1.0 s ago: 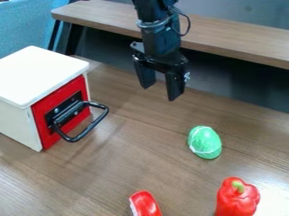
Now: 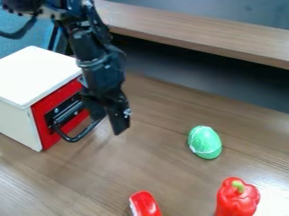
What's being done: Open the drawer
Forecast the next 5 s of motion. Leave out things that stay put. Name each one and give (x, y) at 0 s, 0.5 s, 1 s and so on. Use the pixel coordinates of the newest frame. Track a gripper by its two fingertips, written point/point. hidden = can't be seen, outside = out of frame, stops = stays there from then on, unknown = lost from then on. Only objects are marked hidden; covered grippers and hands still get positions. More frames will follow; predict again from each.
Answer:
red-front wooden drawer with black handle: (39, 103) (39, 103) (39, 103) (39, 103) (39, 103) (43, 105) (53, 110) (63, 116) (73, 121) (79, 124) (78, 124)
black robot gripper: (98, 119)/(120, 133) (88, 119)/(109, 135) (88, 127)/(108, 141) (86, 131)/(108, 144) (84, 136)/(109, 148) (89, 139)/(114, 151) (103, 145)/(126, 157) (117, 153)/(139, 167) (128, 161)/(149, 176) (135, 165)/(156, 181) (133, 166)/(155, 182)

